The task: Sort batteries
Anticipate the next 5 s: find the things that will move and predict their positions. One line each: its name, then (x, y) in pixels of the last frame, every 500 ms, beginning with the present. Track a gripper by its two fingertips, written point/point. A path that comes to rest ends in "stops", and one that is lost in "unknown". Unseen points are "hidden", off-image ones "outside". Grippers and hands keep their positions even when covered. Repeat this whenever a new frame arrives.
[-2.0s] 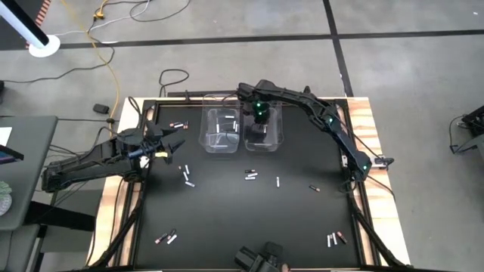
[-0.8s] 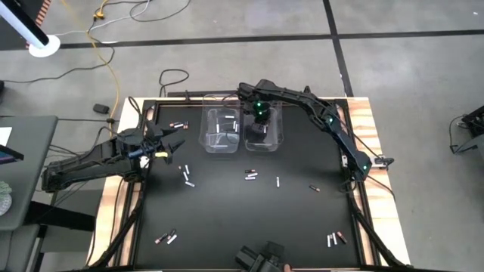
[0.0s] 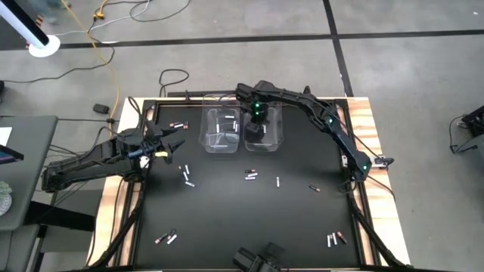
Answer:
robot's right gripper: (259, 125)/(260, 123) (259, 126)/(261, 123) (260, 129)/(265, 123) (262, 123)/(266, 116) (273, 121)/(278, 115) (293, 155)/(300, 150) (305, 181)/(311, 176) (313, 192)/(318, 186) (315, 192)/(320, 186) (316, 190)/(319, 185) (317, 187)/(318, 186)

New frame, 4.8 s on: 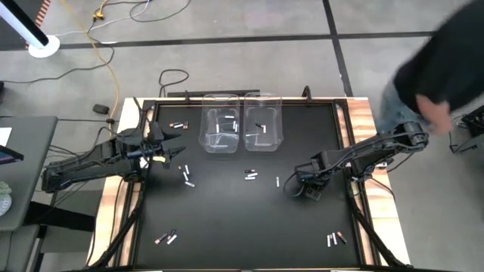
black and copper battery: hidden hidden hidden hidden hidden hidden (266, 131) (270, 135) (274, 138) stops
robot's left gripper: (182, 135)/(186, 147) (182, 135)/(186, 147) (182, 135)/(186, 147) (182, 134)/(186, 147) (182, 135)/(186, 147) (182, 135)/(186, 147) (181, 135)/(185, 147) (181, 135)/(185, 147) (181, 135)/(185, 147) (178, 128)/(183, 141) (179, 124)/(184, 137)
robot's right gripper: (317, 188)/(318, 186) (318, 185)/(319, 184) (317, 181)/(318, 179) (304, 146)/(305, 145) (274, 113)/(274, 112) (267, 119)/(267, 118) (267, 128)/(267, 126) (266, 127)/(267, 124) (268, 128)/(271, 122) (271, 113)/(275, 107) (284, 139)/(290, 135)

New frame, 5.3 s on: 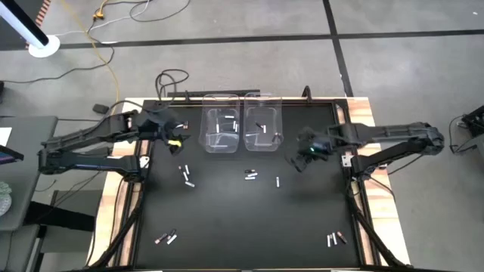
robot's left gripper: (185, 124)/(190, 136) (190, 126)/(195, 138) (180, 118)/(186, 129) (173, 113)/(180, 123) (173, 116)/(179, 126) (174, 115)/(179, 124) (174, 115)/(178, 124) (174, 114)/(179, 124) (174, 114)/(178, 124) (174, 115)/(178, 124) (173, 120)/(177, 129)
robot's right gripper: (295, 159)/(301, 154) (300, 170)/(304, 165) (294, 172)/(298, 167) (293, 175)/(296, 170) (288, 175)/(291, 170) stops

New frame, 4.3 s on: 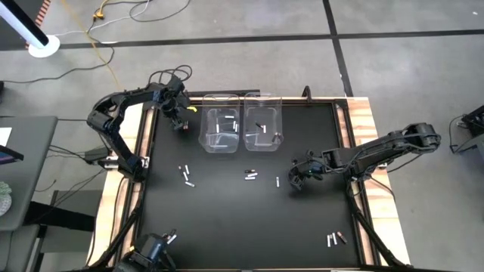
black and copper battery: hidden hidden hidden (174, 123) hidden hidden hidden hidden (266, 123) (267, 128) (268, 130)
robot's left gripper: (174, 114)/(178, 124) (173, 120)/(178, 129) (173, 121)/(177, 128) (174, 123)/(175, 125) (173, 122)/(174, 123) (172, 111)/(173, 113) (197, 101)/(199, 104) (251, 93)/(252, 96) (267, 115)/(268, 117) (264, 120)/(265, 122) (263, 120)/(264, 123)

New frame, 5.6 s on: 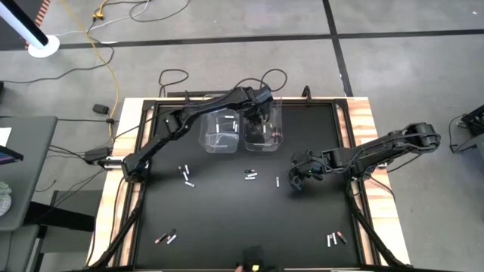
robot's left gripper: (257, 117)/(258, 123) (254, 98)/(255, 105) (223, 84)/(225, 90) (193, 100)/(197, 106) (179, 112)/(184, 118) (174, 115)/(179, 122) (177, 122)/(181, 129) (179, 122)/(182, 130) (178, 124)/(181, 130) (179, 123)/(179, 125) (175, 125)/(175, 126)

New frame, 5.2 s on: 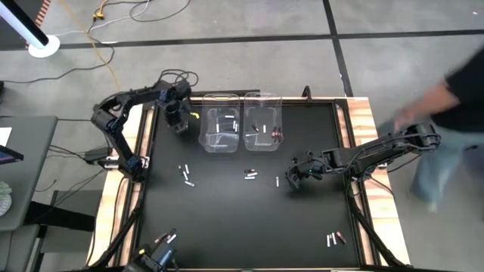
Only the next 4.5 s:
robot's left gripper: (174, 124)/(174, 125) (177, 108)/(178, 109) (211, 94)/(211, 95) (222, 119)/(223, 120) (221, 129)/(222, 131) (222, 127)/(224, 132) (222, 110)/(225, 116) (189, 98)/(195, 101) (174, 112)/(181, 112) (181, 118)/(187, 119)

